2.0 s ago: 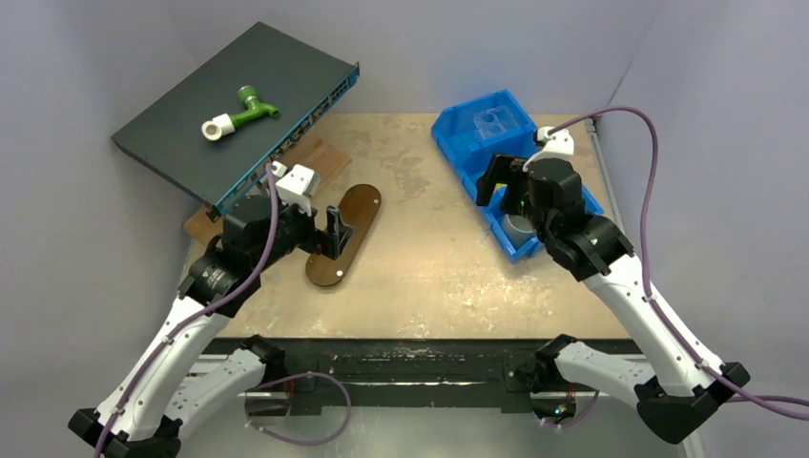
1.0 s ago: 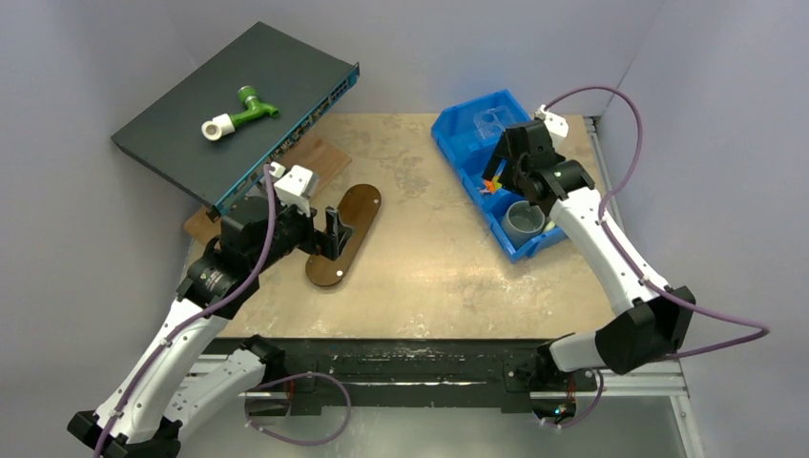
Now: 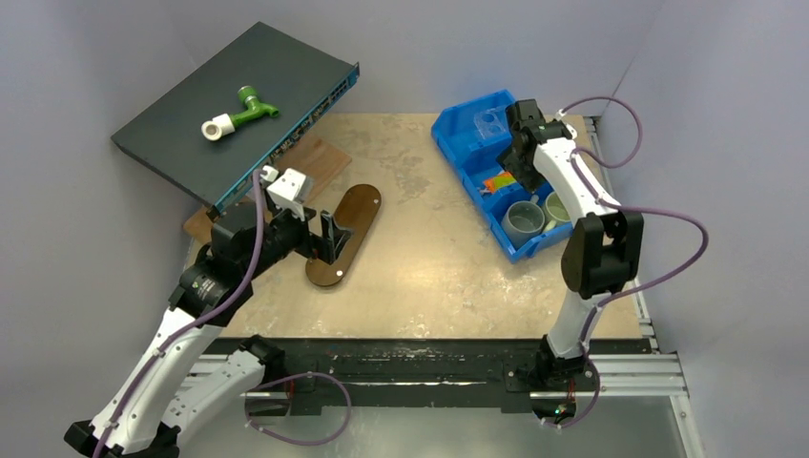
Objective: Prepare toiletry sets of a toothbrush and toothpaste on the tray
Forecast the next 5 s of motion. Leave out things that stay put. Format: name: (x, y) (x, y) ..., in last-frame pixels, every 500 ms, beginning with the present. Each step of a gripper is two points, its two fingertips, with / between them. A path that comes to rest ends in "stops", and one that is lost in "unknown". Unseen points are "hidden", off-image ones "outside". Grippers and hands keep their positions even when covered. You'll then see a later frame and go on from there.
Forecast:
blue three-compartment bin: (512, 175) (512, 175) (511, 175) (505, 176) (499, 174) (482, 173) (464, 170) stops
grey mug: (522, 223) (522, 223) (523, 223) (532, 222) (534, 218) (527, 208) (514, 197) stops
pale green mug: (556, 211) (556, 211) (557, 211) (562, 205) (562, 201) hidden (528, 170) (528, 170) (528, 170) hidden hidden
robot's left gripper: (316, 211)/(352, 230) (315, 211)/(351, 230) (315, 211)/(351, 230) (315, 212)/(351, 231) (314, 212)/(350, 230) (313, 211)/(350, 230) (313, 212)/(350, 230) (321, 215)/(358, 228) (327, 217)/(362, 216) (338, 221)/(339, 221) (341, 208)/(342, 208)
robot's right gripper: (509, 171)/(528, 189) (512, 182)/(527, 197) (513, 189)/(522, 197) (517, 192)/(521, 196) (516, 190)/(521, 194) (500, 185)/(506, 187) (487, 178)/(494, 180) (488, 134)/(511, 141) (480, 154)/(504, 163) (478, 171)/(493, 176) (476, 180)/(489, 184)

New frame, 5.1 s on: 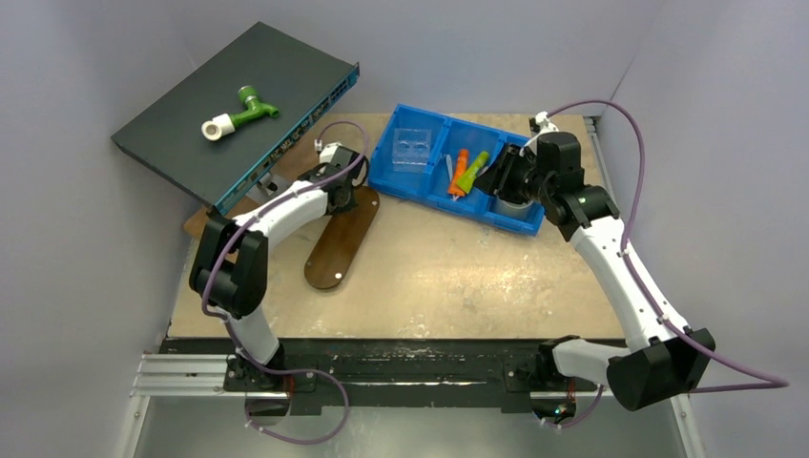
oval wooden tray: (343, 237) (343, 237) (343, 237) (343, 238) (349, 248) (353, 259) (355, 270) (355, 278) stops
robot's left gripper: (338, 206)/(339, 206) (333, 198)/(334, 198) (331, 202)/(332, 202) (334, 205)/(335, 205) (348, 217)/(349, 217) (364, 232)/(365, 232) (378, 242)/(379, 242) (389, 253)/(390, 253) (390, 240)/(391, 240) (367, 224)/(376, 225) (340, 219)/(378, 225)
robot's right gripper: (476, 182)/(488, 186) (472, 184)/(484, 188) (470, 188)/(482, 191) (470, 190)/(482, 193) (471, 195)/(482, 198) (473, 207)/(485, 210) (463, 237)/(476, 239) (444, 256)/(457, 256) (431, 268)/(448, 268) (416, 272)/(434, 270) (416, 272)/(434, 271)

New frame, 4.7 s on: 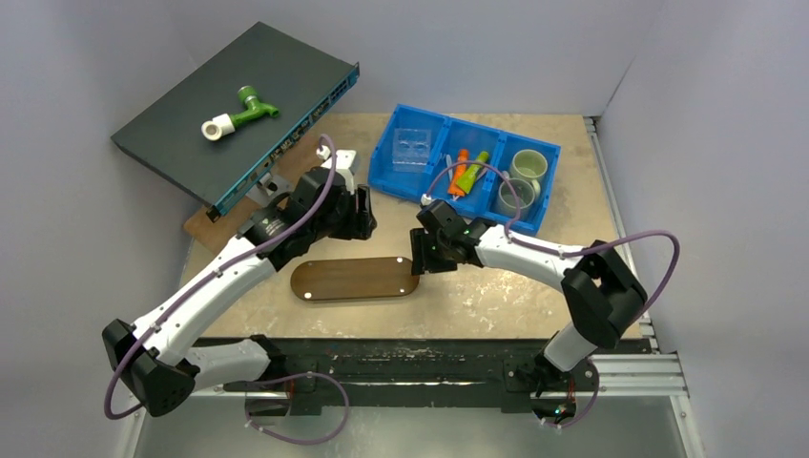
oval wooden tray: (355, 278) (355, 278) (355, 278) (364, 278) (381, 278) (397, 282) (403, 283) (403, 283) (403, 283) (403, 286) (403, 291)
robot's left gripper: (353, 220)/(374, 223) (338, 219)/(377, 225) (337, 221)/(377, 227) (338, 221)/(377, 226) (339, 221)/(378, 226) (341, 220)/(381, 225) (340, 222)/(379, 228) (328, 217)/(368, 228) (313, 220)/(352, 239) stops
robot's right gripper: (414, 272)/(432, 270) (417, 274)/(435, 272) (419, 274)/(436, 272) (428, 277)/(445, 276) (445, 286)/(463, 284) (462, 292)/(481, 292) (454, 258)/(473, 259) (418, 238)/(431, 237) (391, 237)/(402, 236) (381, 256)/(393, 254) (379, 266)/(390, 263)

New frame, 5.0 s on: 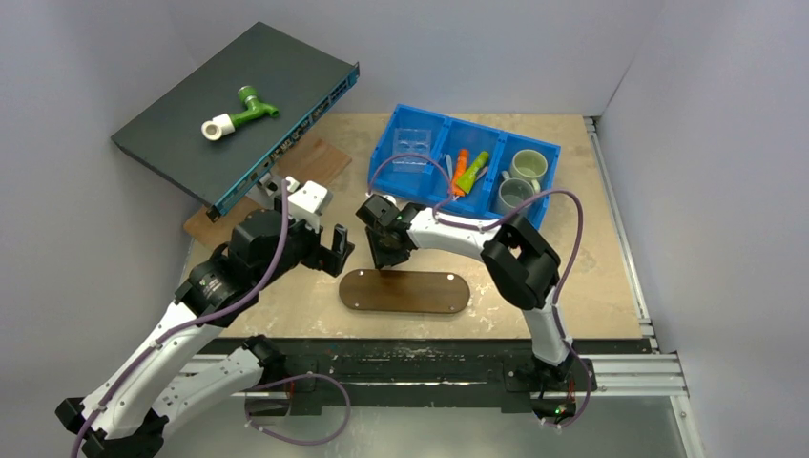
blue three-compartment bin: (464, 170) (464, 170) (464, 170) (464, 170) (464, 170) (464, 170) (464, 170) (464, 170) (464, 170) (449, 176) (433, 184)
grey mug: (514, 197) (514, 197) (514, 197) (514, 197) (514, 197) (514, 197) (514, 197) (514, 197) (514, 197) (505, 202) (492, 207)
robot's right gripper: (380, 266)/(391, 264) (383, 250)/(398, 247) (420, 203)/(440, 202) (465, 174)/(488, 179) (475, 169)/(496, 176) (480, 173)/(499, 180) (479, 178)/(494, 183) (485, 184)/(492, 185) (484, 184)/(491, 185) (476, 189)/(483, 190) (451, 198)/(458, 198)

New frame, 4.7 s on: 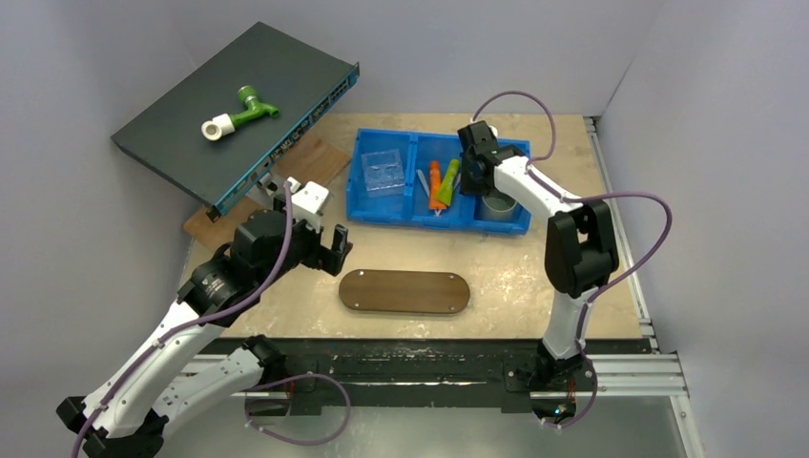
blue three-compartment bin: (439, 181) (428, 187) (417, 193) stops
grey mug: (498, 205) (487, 209) (477, 212) (475, 215) (475, 215) (475, 215) (475, 215) (475, 215) (475, 215) (476, 214) (475, 206)
robot's right gripper: (464, 193)/(471, 194) (444, 201)/(451, 201) (442, 204)/(449, 204) (436, 198)/(451, 199) (448, 186)/(464, 185) (461, 205)/(473, 203) (456, 211)/(466, 209) (455, 217)/(463, 216) (456, 217)/(458, 217) (457, 217)/(457, 217) (464, 196)/(464, 196)

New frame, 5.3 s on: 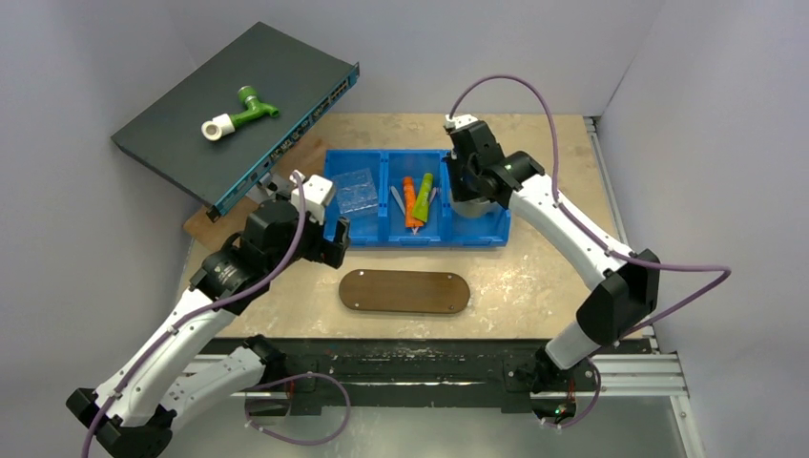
grey mug: (473, 196) (438, 210) (398, 244) (374, 272) (366, 278) (361, 281) stops
robot's left gripper: (310, 221)/(348, 239) (283, 217)/(326, 224) (252, 216)/(298, 213) (229, 224)/(275, 211) (217, 231)/(262, 213) (215, 232)/(260, 213) (215, 232)/(260, 213) (215, 232)/(260, 213) (214, 232)/(260, 212) (217, 231)/(263, 212) (225, 229)/(271, 214)
robot's right gripper: (456, 191)/(457, 191) (425, 210)/(425, 210) (387, 247)/(387, 247) (365, 277)/(365, 276) (353, 280)/(353, 280) (348, 288)/(348, 288) (347, 291)/(347, 290) (345, 292)/(345, 291) (338, 290)/(348, 278) (346, 256)/(359, 244) (416, 186)/(433, 181)

